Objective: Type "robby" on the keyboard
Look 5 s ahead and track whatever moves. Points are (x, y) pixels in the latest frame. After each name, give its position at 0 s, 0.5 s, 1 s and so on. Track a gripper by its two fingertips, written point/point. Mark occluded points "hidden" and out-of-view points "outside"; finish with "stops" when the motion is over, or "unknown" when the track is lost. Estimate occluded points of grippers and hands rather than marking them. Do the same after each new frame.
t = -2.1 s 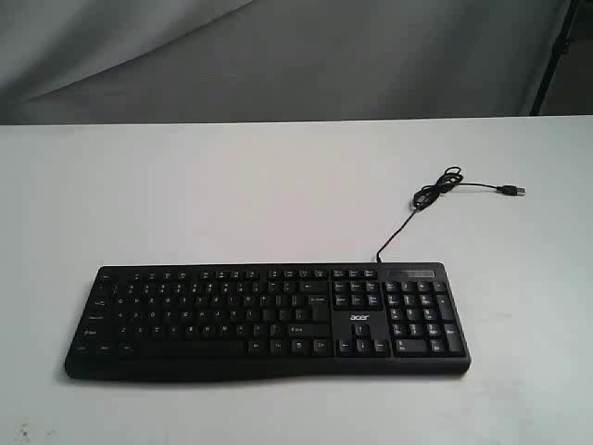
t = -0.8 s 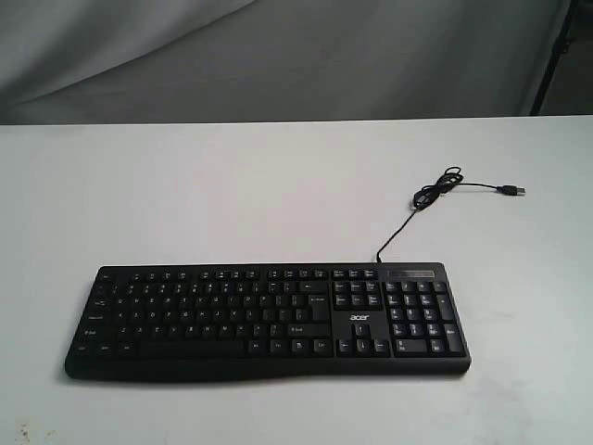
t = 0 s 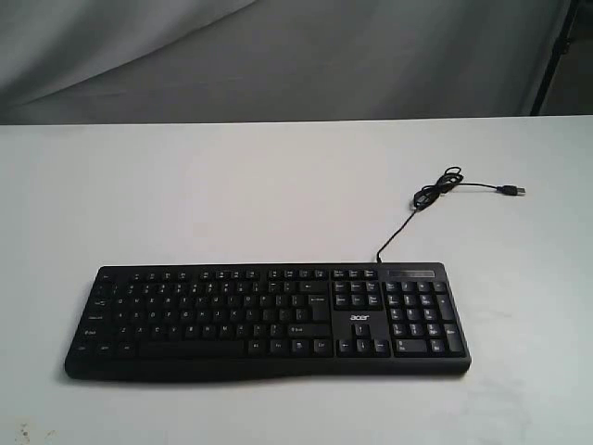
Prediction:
robot's right gripper: outside outside outside outside (131, 143)/(131, 143) (198, 55)/(198, 55) (254, 83)/(254, 83) (189, 194)/(189, 194) (160, 214)/(160, 214) (148, 279)/(148, 279) (157, 284)/(157, 284)

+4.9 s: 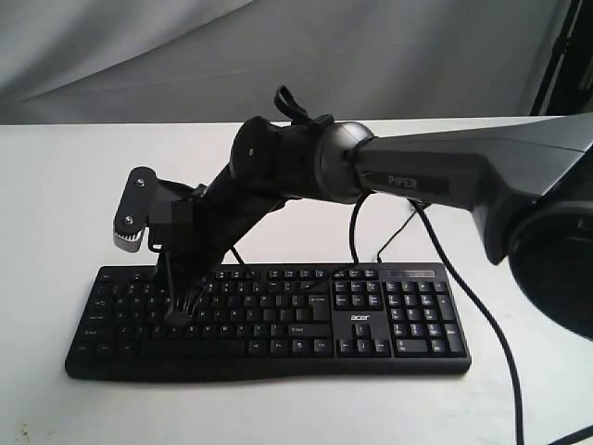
robot's right gripper: (157, 283)/(157, 283) (143, 289)/(143, 289) (155, 282)/(155, 282) (159, 294)/(159, 294) (155, 295)/(155, 295) (157, 295)/(157, 295) (159, 300)/(159, 300) (147, 275)/(147, 275) (185, 274)/(185, 274) (220, 273)/(220, 273) (241, 281)/(241, 281)

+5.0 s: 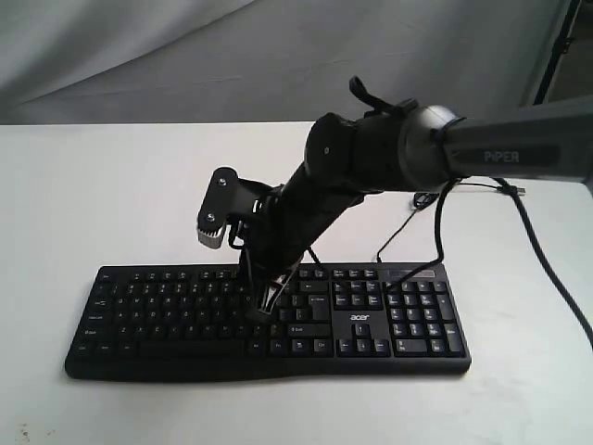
robot's right gripper: (241, 281)/(241, 281) (232, 282)/(232, 282) (239, 289)/(239, 289) (238, 288)/(238, 288) (239, 290)/(239, 290) (239, 296)/(239, 296) (205, 300)/(205, 300) (181, 316)/(181, 316) (174, 317)/(174, 317) (174, 317)/(174, 317) (179, 322)/(179, 322)

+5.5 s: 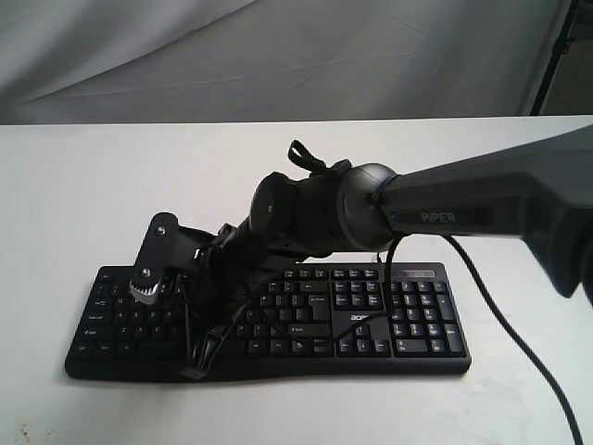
robot's right gripper: (179, 323)/(179, 323) (181, 330)/(181, 330) (172, 309)/(172, 309) (182, 330)/(182, 330) (172, 305)/(172, 305) (183, 290)/(183, 290) (183, 289)/(183, 289) (185, 294)/(185, 294) (191, 298)/(191, 298) (189, 295)/(189, 295) (184, 210)/(184, 210)

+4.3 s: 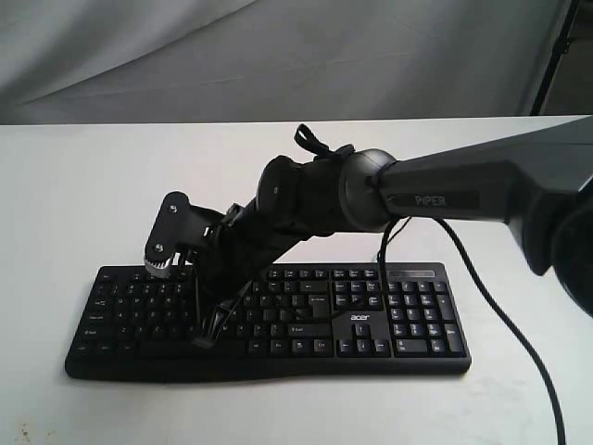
robot's right gripper: (191, 298)/(191, 298) (179, 255)/(179, 255) (251, 78)/(251, 78) (432, 73)/(432, 73) (551, 146)/(551, 146) (562, 132)/(562, 132) outside outside outside outside outside

